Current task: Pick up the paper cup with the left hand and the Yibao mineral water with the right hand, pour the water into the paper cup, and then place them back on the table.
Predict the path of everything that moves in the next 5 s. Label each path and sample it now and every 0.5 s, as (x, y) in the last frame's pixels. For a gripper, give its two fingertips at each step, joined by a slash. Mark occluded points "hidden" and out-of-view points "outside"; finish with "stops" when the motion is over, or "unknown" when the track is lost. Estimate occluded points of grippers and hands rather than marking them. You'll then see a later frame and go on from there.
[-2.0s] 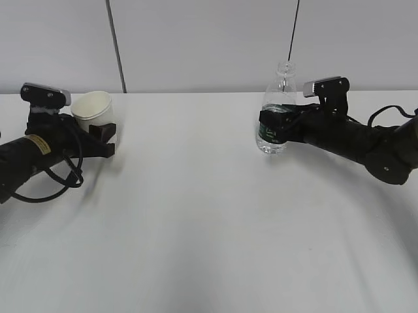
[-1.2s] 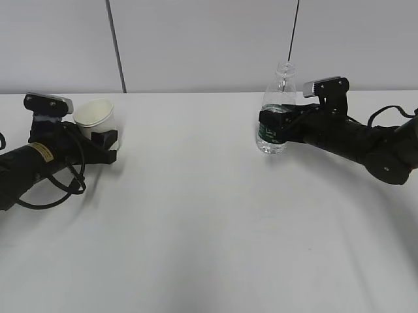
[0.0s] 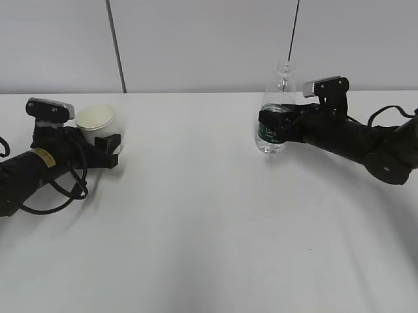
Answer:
robot's left gripper: (97, 133)/(117, 139) (92, 128)/(117, 134) (92, 128)/(117, 134) (92, 128)/(117, 134) (92, 128)/(117, 134) (90, 119)/(115, 125) (88, 112)/(115, 118) (87, 107)/(114, 114) (85, 104)/(113, 110) (82, 92)/(110, 98) (73, 80)/(102, 86)
robot's right gripper: (266, 116)/(282, 110) (266, 116)/(282, 110) (265, 116)/(283, 111) (262, 118)/(284, 111) (263, 117)/(285, 109) (264, 103)/(287, 96) (266, 97)/(289, 89) (267, 89)/(291, 83) (268, 76)/(293, 70) (277, 58)/(303, 52) (283, 40)/(310, 36)

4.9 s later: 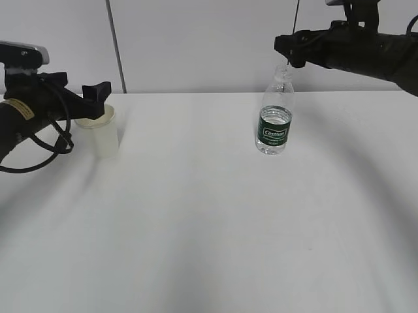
robot's left gripper: (76, 80)/(105, 86) (70, 80)/(100, 86) (50, 60)/(83, 64) (37, 66)/(70, 67) (21, 88)/(56, 88) (1, 108)/(40, 107) outside/(26, 136) outside/(12, 141) outside outside outside
robot's right gripper: (282, 44)/(309, 41) (301, 30)/(330, 24) (333, 22)/(367, 14) (389, 29)/outside (390, 63)/outside (386, 83)/outside (384, 66)/outside outside outside outside outside

